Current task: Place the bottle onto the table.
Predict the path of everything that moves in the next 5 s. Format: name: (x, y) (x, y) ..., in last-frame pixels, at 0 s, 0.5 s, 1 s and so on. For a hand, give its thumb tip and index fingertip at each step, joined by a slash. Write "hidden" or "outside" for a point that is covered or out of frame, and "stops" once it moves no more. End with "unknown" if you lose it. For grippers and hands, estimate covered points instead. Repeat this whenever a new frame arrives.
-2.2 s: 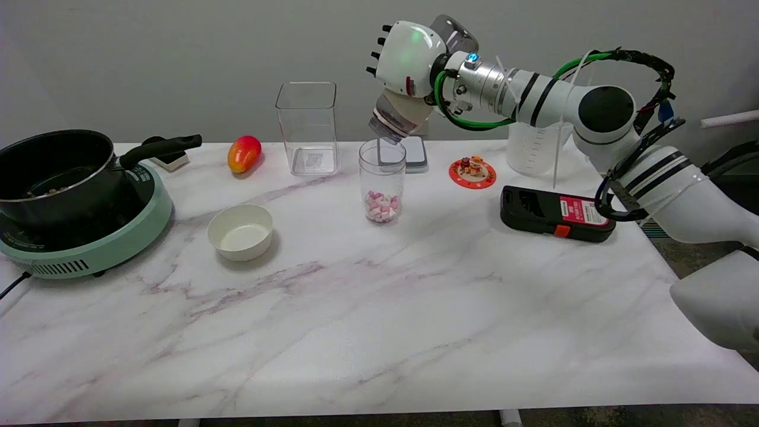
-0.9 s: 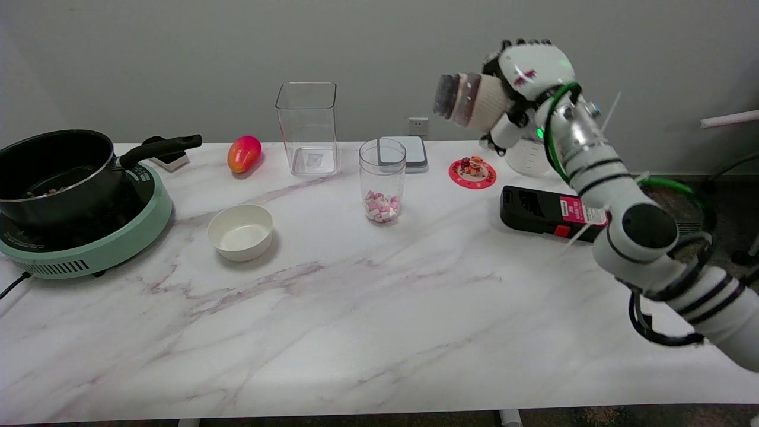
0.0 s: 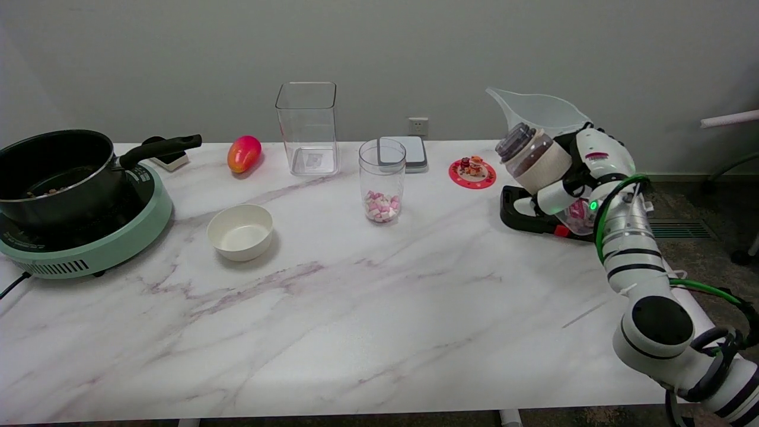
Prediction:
translucent purple bottle with beige sleeve: (549, 178) (518, 151) (497, 137) (499, 146) (503, 167) (486, 195) (474, 212) (463, 222) (454, 224) (446, 225) (439, 229)
white and black five-fingered robot hand: (516, 206)/(537, 165) (483, 181)/(505, 140) (468, 164)/(485, 126) (480, 170)/(487, 136) (483, 195)/(490, 159) (456, 229)/(472, 186) (439, 247)/(458, 201) (427, 257)/(446, 210) (420, 256)/(438, 210) (414, 255)/(429, 210) (409, 252)/(425, 212)

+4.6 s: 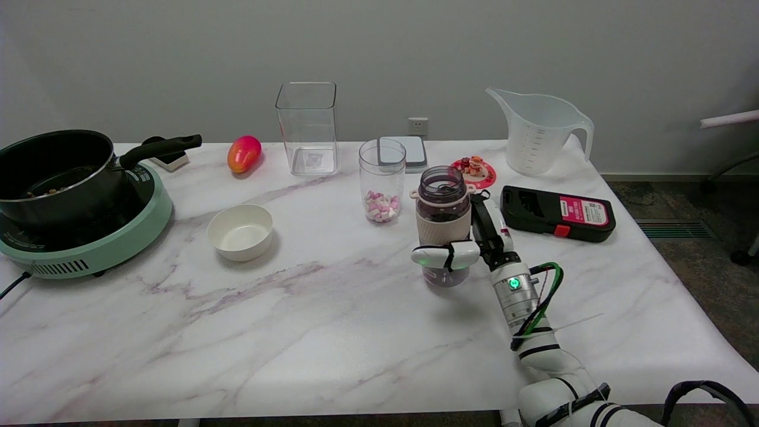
translucent purple bottle with beige sleeve: (444, 227) (438, 230) (437, 233) (443, 237) (449, 240) stops
white and black five-fingered robot hand: (412, 255)/(428, 210) (408, 251)/(425, 212) (408, 250)/(424, 213) (416, 267)/(427, 195) (424, 278)/(439, 175) (431, 279)/(451, 167) (433, 283)/(449, 170) (434, 290)/(448, 183) (448, 292)/(457, 188) (478, 286)/(479, 184) (528, 271)/(520, 170)

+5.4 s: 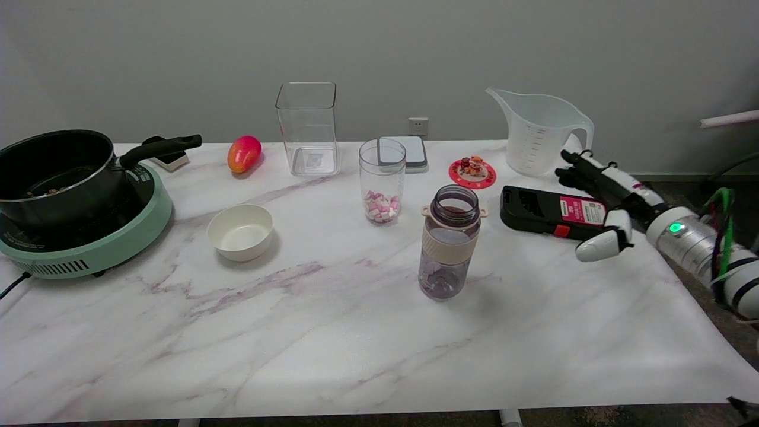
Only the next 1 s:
white and black five-fingered robot hand: (576, 254)/(562, 153) (598, 209)/(581, 106) (588, 164)/(570, 59)

